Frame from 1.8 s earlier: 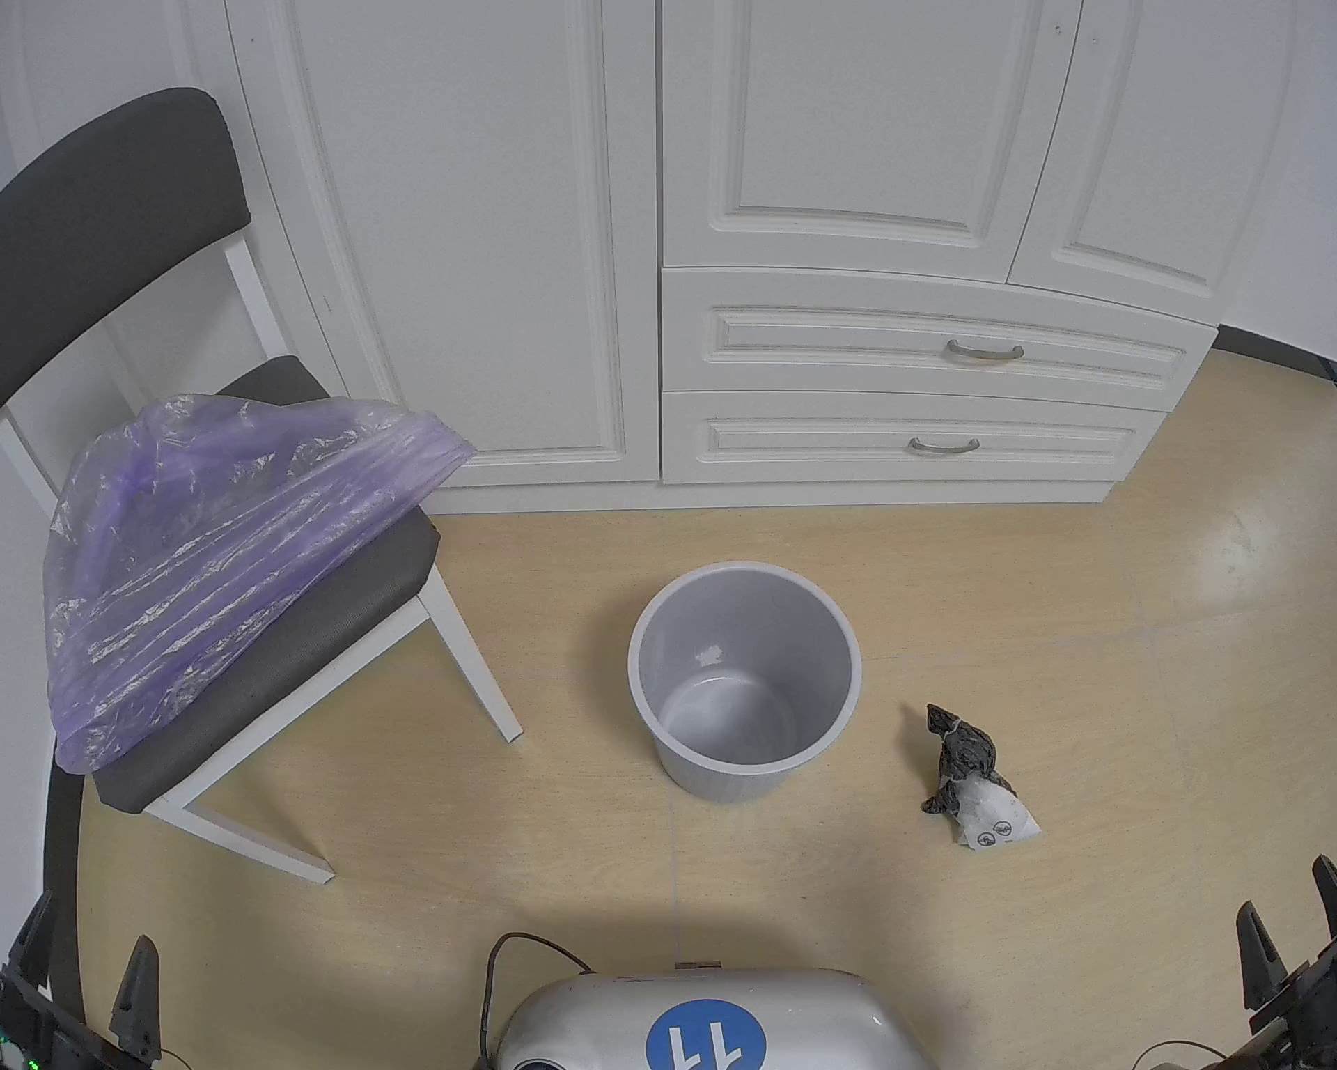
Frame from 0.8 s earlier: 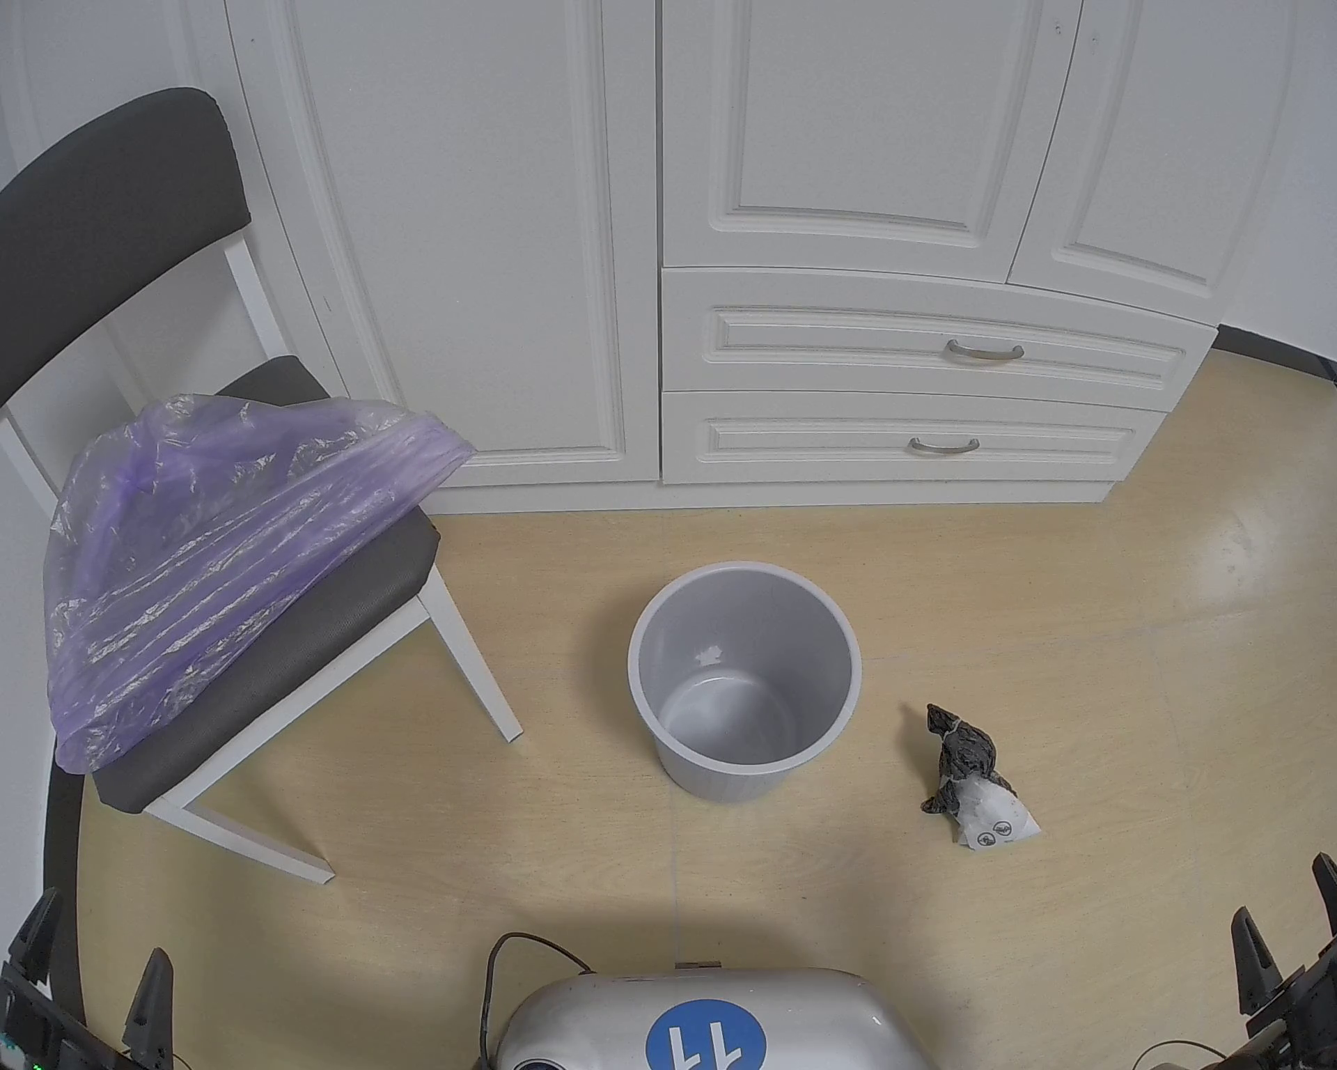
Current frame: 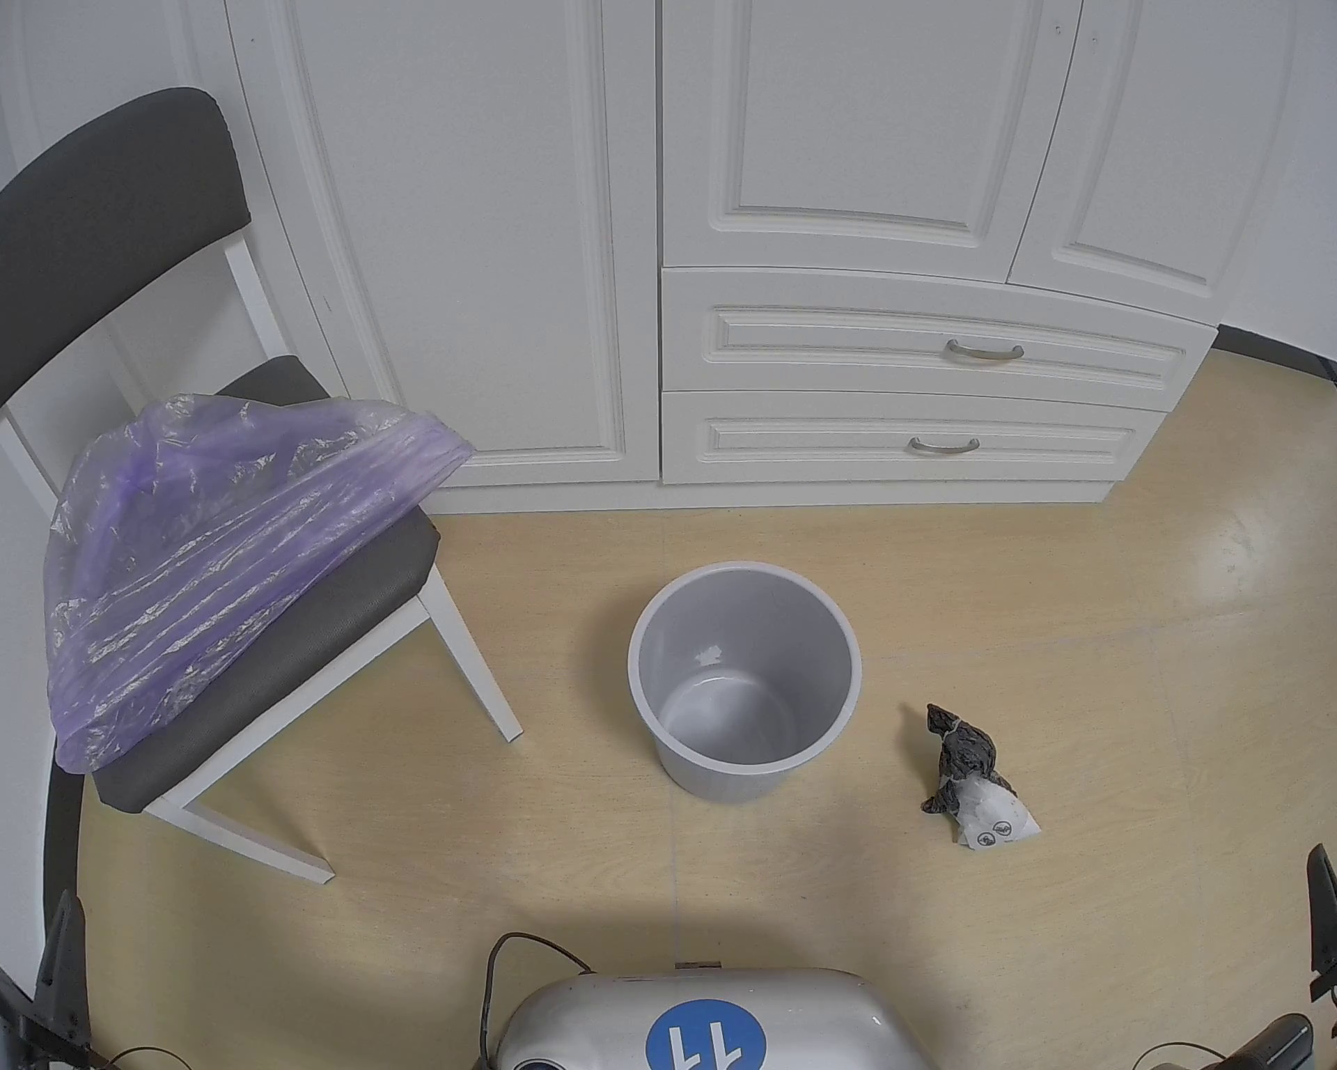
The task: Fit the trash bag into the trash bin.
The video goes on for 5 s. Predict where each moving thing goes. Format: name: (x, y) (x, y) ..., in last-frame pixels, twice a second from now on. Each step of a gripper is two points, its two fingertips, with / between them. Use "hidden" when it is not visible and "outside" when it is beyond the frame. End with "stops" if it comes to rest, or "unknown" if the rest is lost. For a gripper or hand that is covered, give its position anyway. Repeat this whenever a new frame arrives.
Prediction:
purple plastic trash bag: (217, 545) (217, 545) (217, 545) (217, 545) (217, 545) (217, 543) (217, 541) (222, 530) (229, 509) (241, 491) (261, 476)
robot's left gripper: outside/(75, 899) outside/(85, 743) (49, 665)/(153, 695) (29, 754)/(121, 788) outside/(83, 773) (5, 731)/(83, 749) (19, 745)/(94, 759) (17, 694)/(83, 682) (16, 655)/(80, 633) (42, 635)/(90, 615) (96, 582)/(100, 581)
robot's right gripper: (1317, 850)/outside (1312, 731)/outside (1210, 608)/(1277, 600) (1178, 630)/(1249, 620) (1169, 631)/(1241, 621) (1189, 596)/(1257, 594) (1208, 579)/(1273, 579) (1211, 581)/(1275, 580) (1215, 580)/(1278, 578) (1214, 583)/(1277, 579) (1202, 604)/(1264, 592)

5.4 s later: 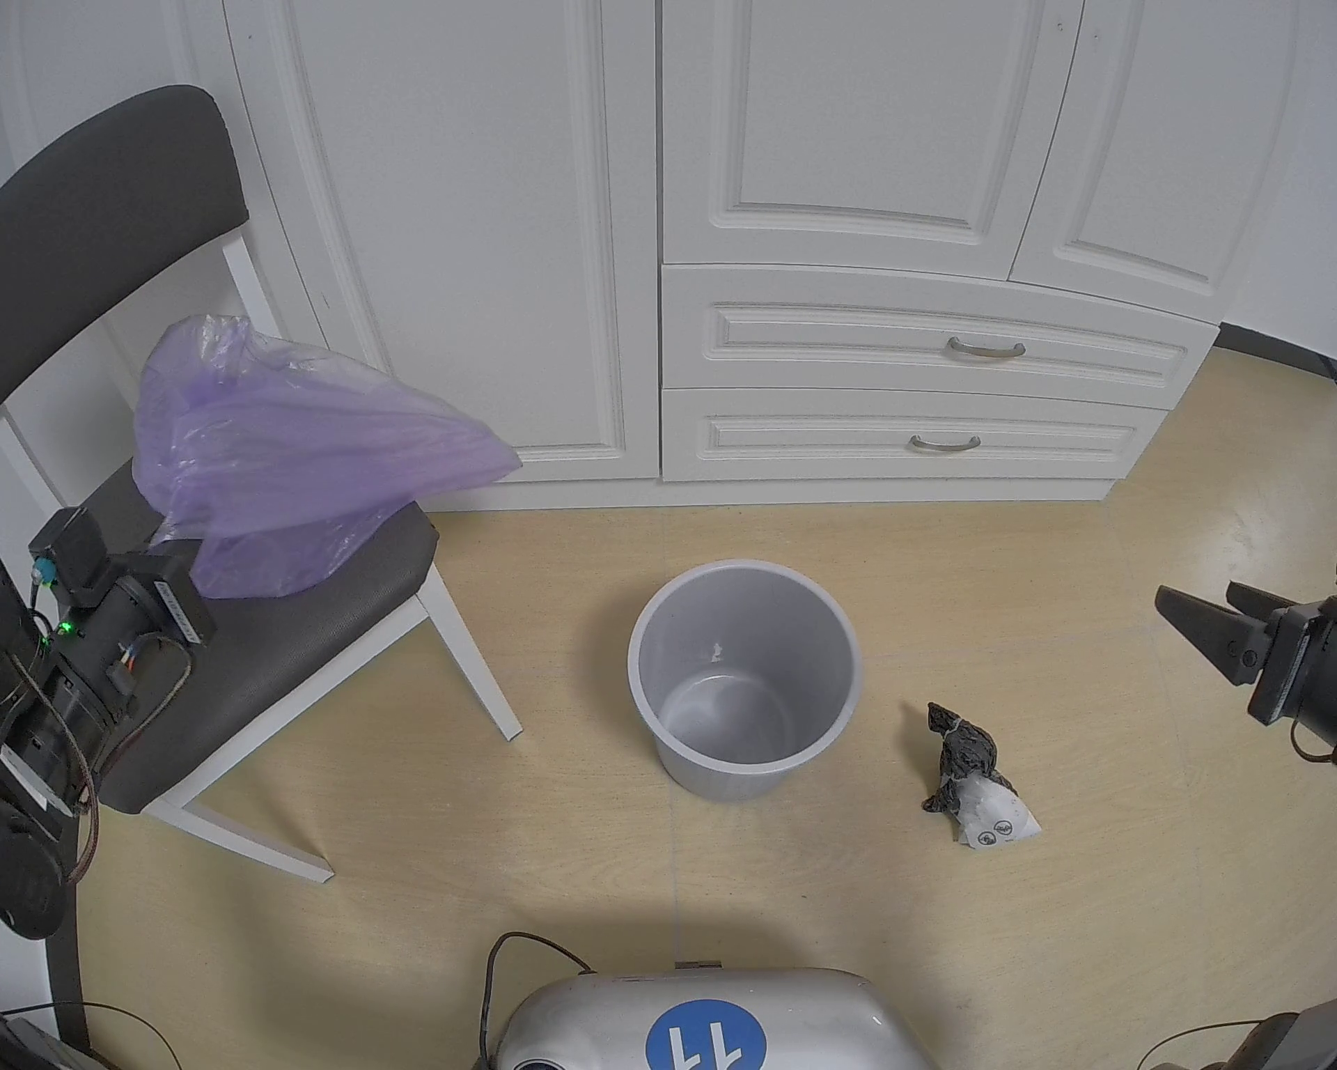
purple plastic trash bag: (295, 456) (409, 458) (548, 431) (565, 408) (551, 387) (538, 364) (549, 348) (567, 395) (620, 541) (709, 660) (804, 733)
robot's left gripper: (204, 509)/(209, 509) (304, 326)/(311, 325) (440, 145)/(450, 139) (496, 102)/(507, 97) (504, 87)/(515, 81) (529, 58)/(541, 51) (508, 36)/(519, 28) (484, 93)/(495, 86) (375, 438)/(384, 437) (436, 645)/(444, 646) (500, 723)/(508, 725)
robot's right gripper: (1164, 596)/(1230, 591) (1036, 687)/(1124, 665) (939, 800)/(1033, 748) (811, 817)/(919, 762) (708, 794)/(819, 774) (684, 678)/(781, 711) (704, 615)/(790, 660) (761, 626)/(765, 629) (859, 589)/(863, 591) (1038, 625)/(1042, 624) (1104, 691)/(1107, 688)

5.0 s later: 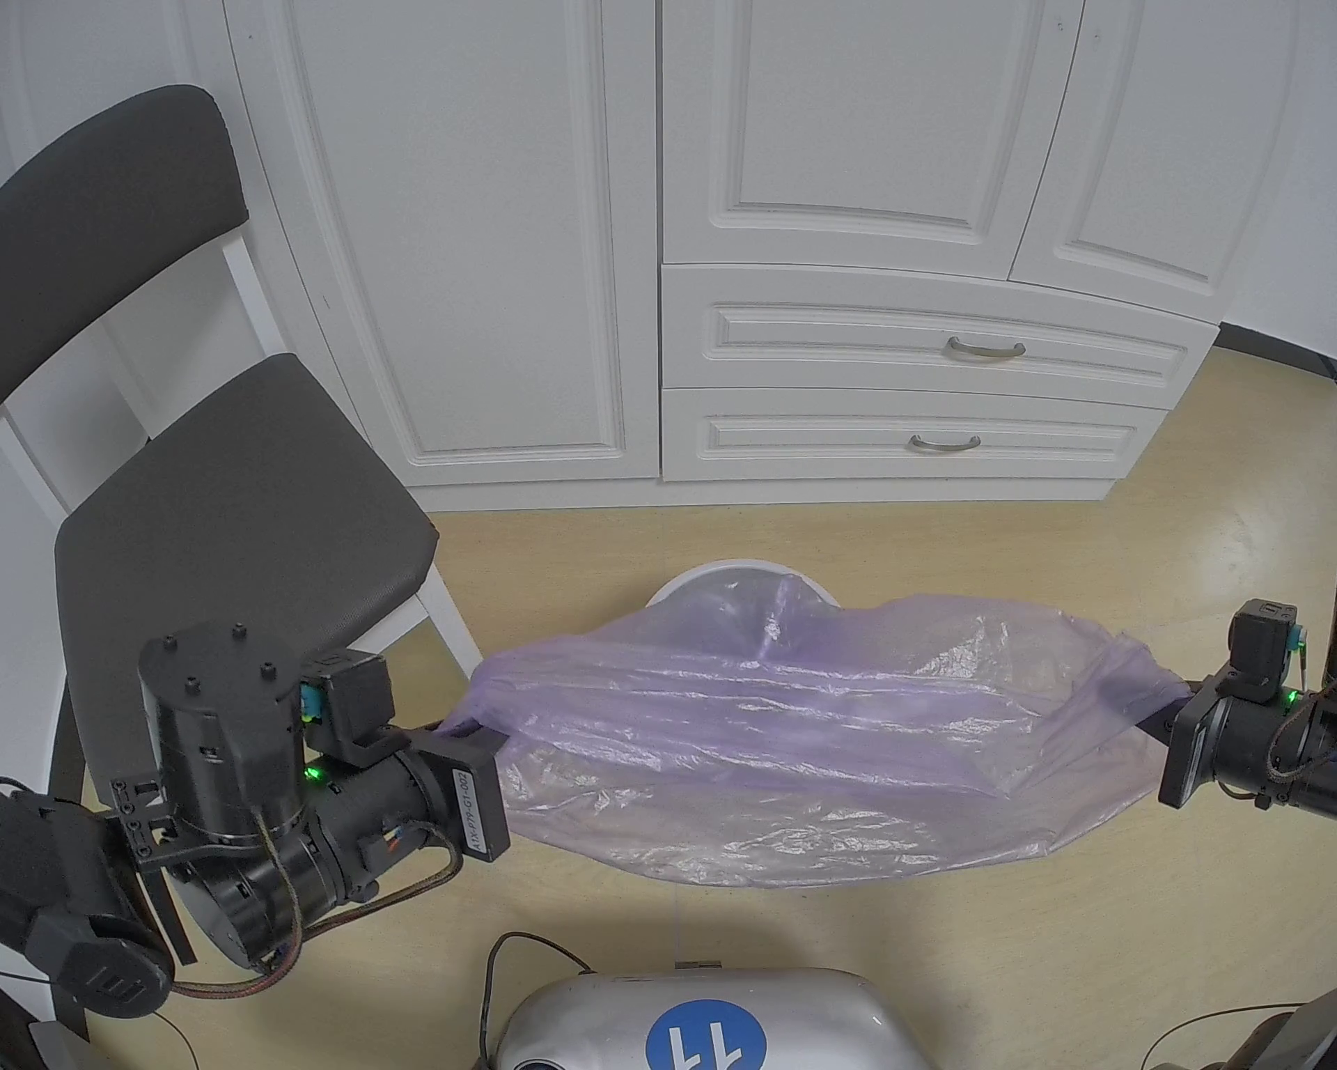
purple plastic trash bag: (804, 733) (792, 706) (779, 701) (761, 695) (743, 690) (746, 678) (777, 674) (828, 698) (842, 681) (839, 649) (835, 643)
robot's left gripper: (500, 723)/(508, 725) (482, 686)/(489, 687) (468, 669)/(475, 670) (450, 645)/(458, 646) (427, 619)/(434, 620) (435, 586)/(443, 587) (534, 570)/(543, 570) (631, 592)/(640, 593) (667, 583)/(676, 585) (679, 534)/(688, 533) (689, 542)/(697, 540)
robot's right gripper: (1104, 691)/(1107, 688) (1127, 703)/(1130, 700) (1122, 719)/(1126, 715) (1122, 720)/(1126, 717) (1100, 736)/(1104, 733) (1093, 731)/(1097, 727) (1073, 714)/(1077, 711) (1046, 738)/(1049, 735) (1028, 715)/(1032, 712) (991, 675)/(996, 674) (974, 644)/(978, 645)

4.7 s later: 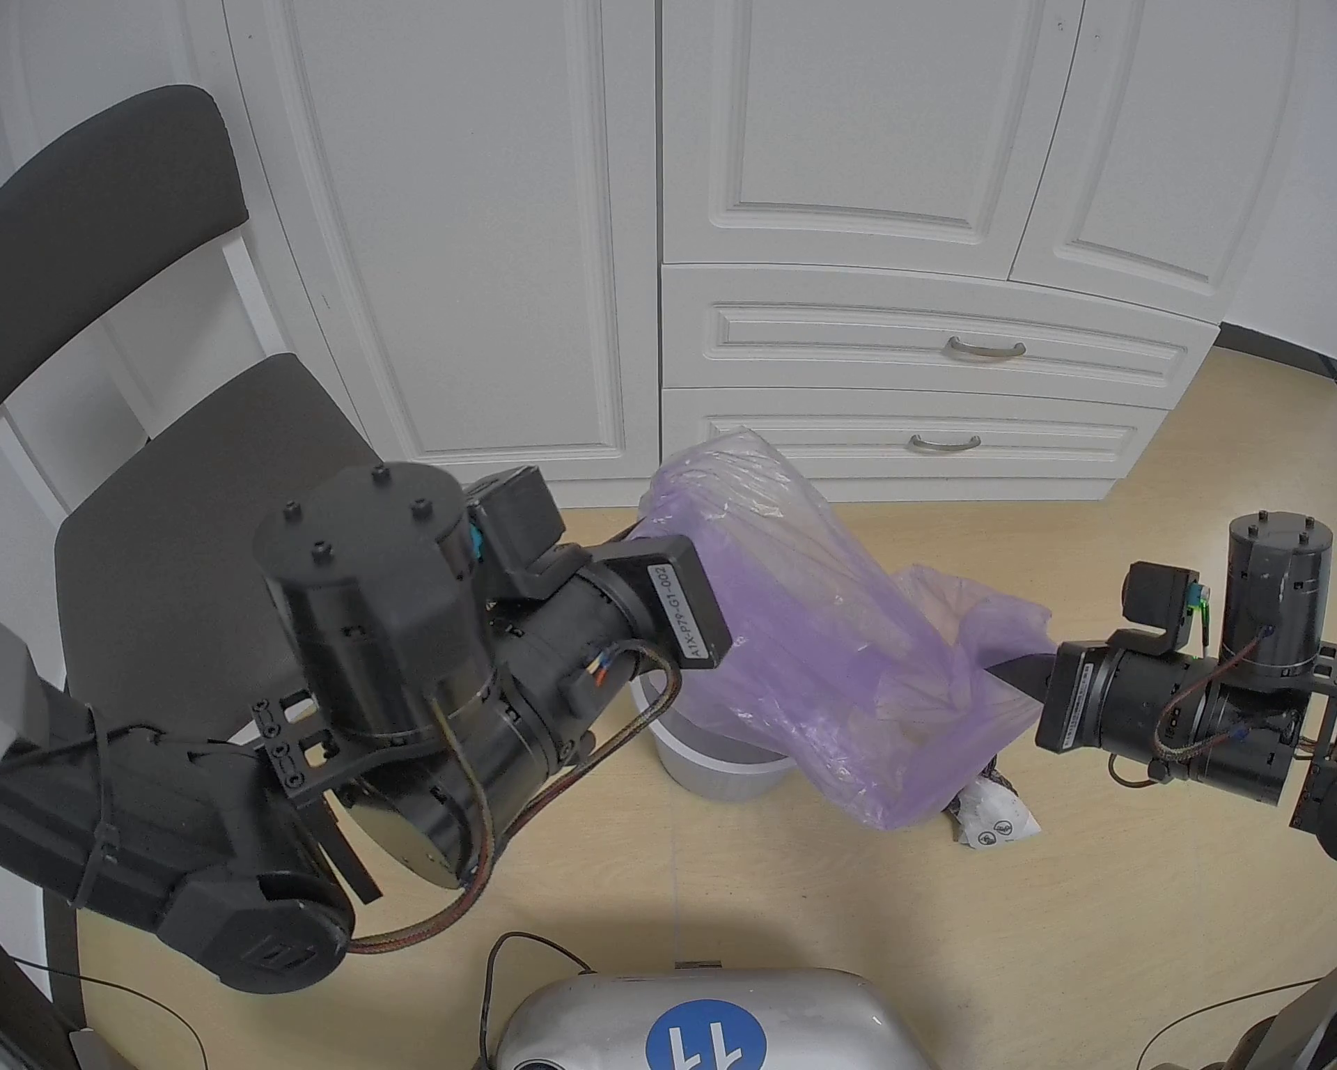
purple plastic trash bag: (838, 635) (834, 648) (817, 661) (781, 672) (745, 683) (735, 668) (732, 646) (730, 646) (728, 661) (727, 674) (730, 675)
robot's left gripper: (683, 522)/(691, 521) (680, 550)/(688, 547) (665, 550)/(672, 547) (663, 563)/(670, 559) (643, 596)/(649, 593) (639, 578)/(644, 574) (617, 540)/(620, 536) (634, 595)/(638, 592) (631, 607)/(635, 603) (635, 616)/(639, 612) (644, 628)/(648, 625)
robot's right gripper: (983, 656)/(987, 656) (972, 627)/(976, 629) (942, 588)/(946, 591) (872, 585)/(876, 588) (795, 630)/(798, 633) (780, 626)/(783, 629) (765, 547)/(767, 550) (755, 581)/(757, 583) (726, 622)/(728, 624) (731, 638)/(733, 640) (735, 645)/(738, 647)

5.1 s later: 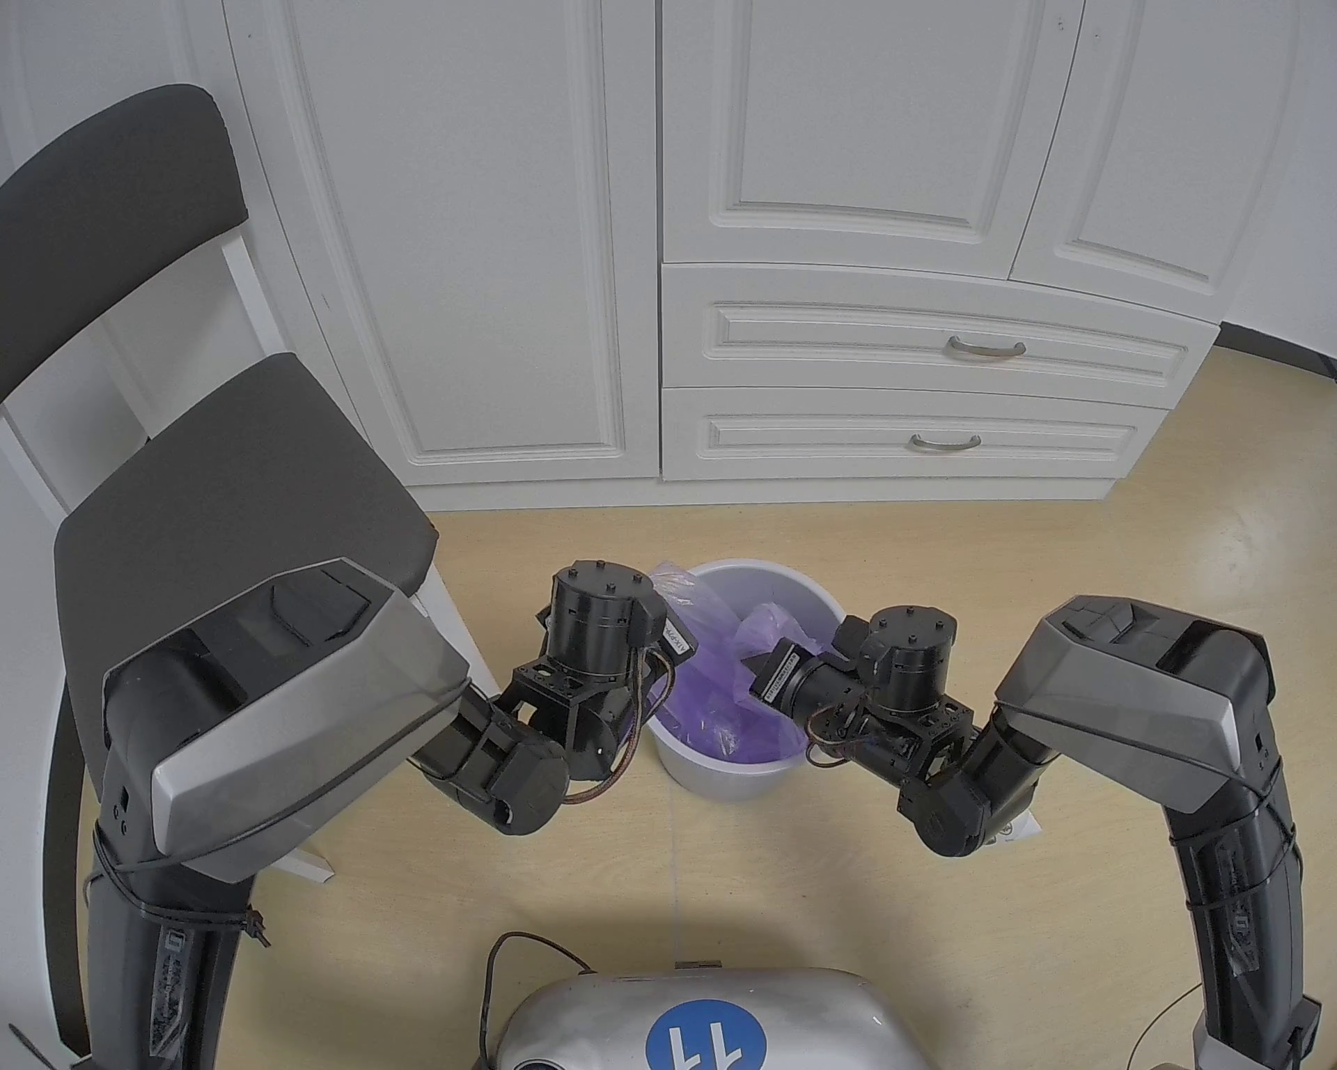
purple plastic trash bag: (731, 675) (731, 673) (735, 671) (745, 669) (754, 667) (756, 669) (757, 671) (758, 672) (758, 680) (756, 697) (748, 711)
robot's left gripper: (645, 627)/(650, 624) (639, 621)/(644, 619) (627, 618)/(633, 616) (598, 602)/(603, 600) (586, 631)/(591, 630) (582, 639)/(587, 638) (574, 642)/(579, 641) (572, 641)/(577, 639) (557, 671)/(562, 670) (536, 693)/(542, 692) (527, 712)/(532, 712)
robot's right gripper: (737, 650)/(740, 652) (753, 642)/(757, 643) (805, 626)/(809, 626) (880, 628)/(884, 628) (937, 652)/(940, 651) (949, 668)/(953, 667) (965, 678)/(969, 676) (968, 664)/(971, 662) (959, 635)/(962, 634) (985, 714)/(988, 713) (977, 730)/(980, 728)

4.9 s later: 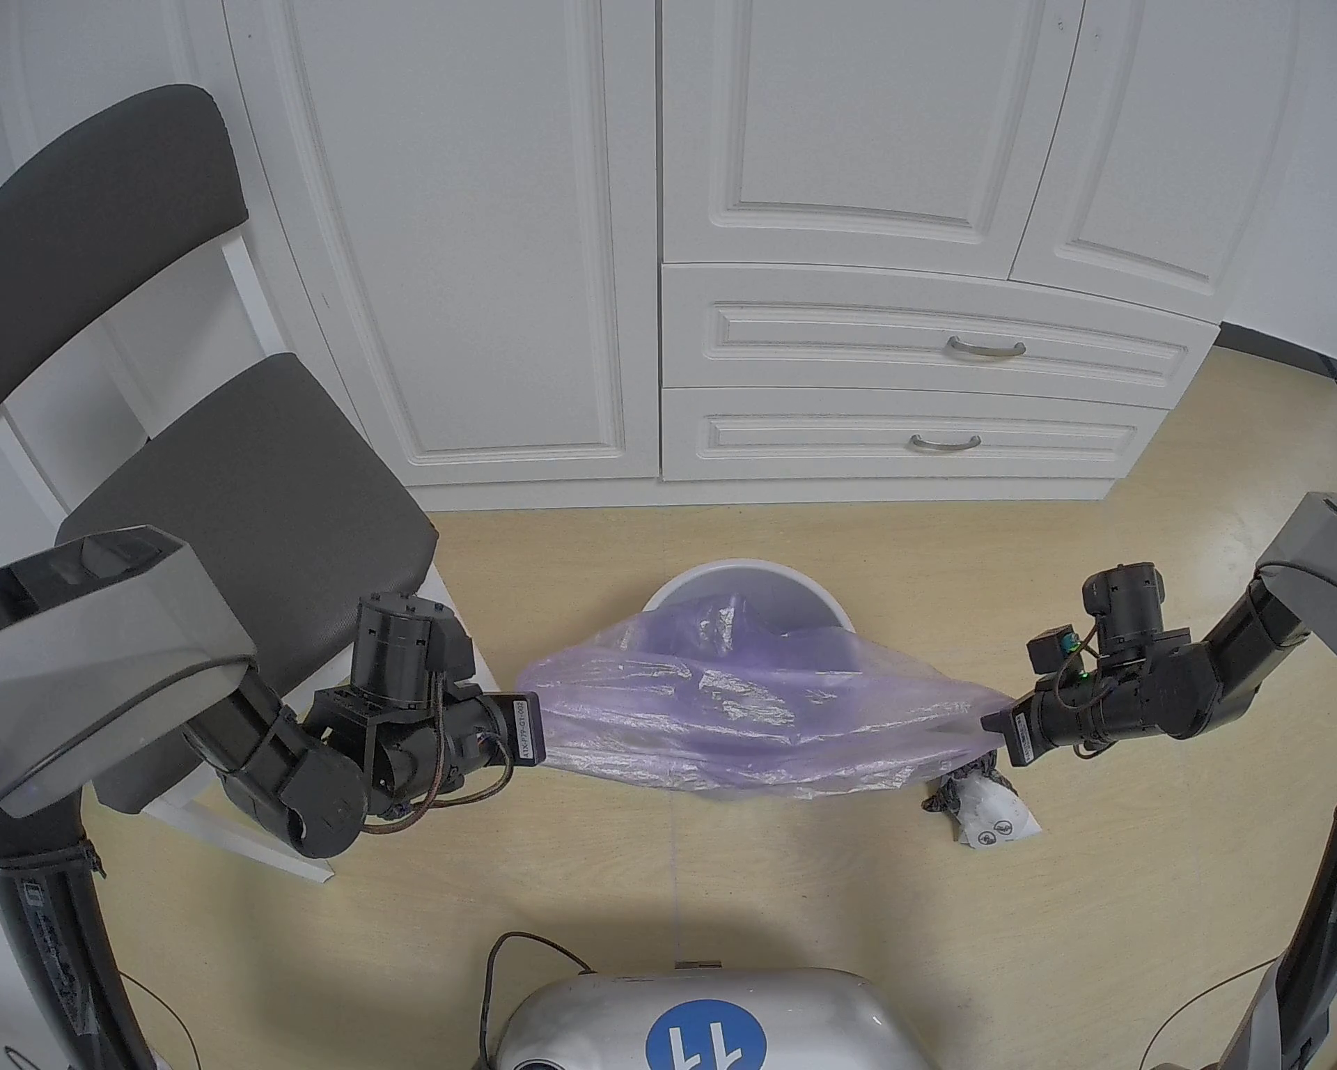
robot's left gripper: (525, 712)/(531, 712) (547, 721)/(552, 721) (534, 682)/(539, 681) (552, 668)/(558, 667) (559, 646)/(565, 645) (577, 650)/(583, 649) (587, 674)/(592, 672) (553, 684)/(558, 683) (531, 675)/(536, 674) (556, 664)/(561, 663) (560, 682)/(566, 681)
robot's right gripper: (985, 724)/(988, 722) (933, 725)/(936, 723) (894, 711)/(898, 710) (894, 730)/(937, 712) (935, 750)/(994, 698) (908, 766)/(963, 713) (913, 739)/(927, 719) (988, 737)/(981, 723) (1023, 740)/(1010, 738) (965, 692)/(972, 682) (860, 691)/(917, 629)

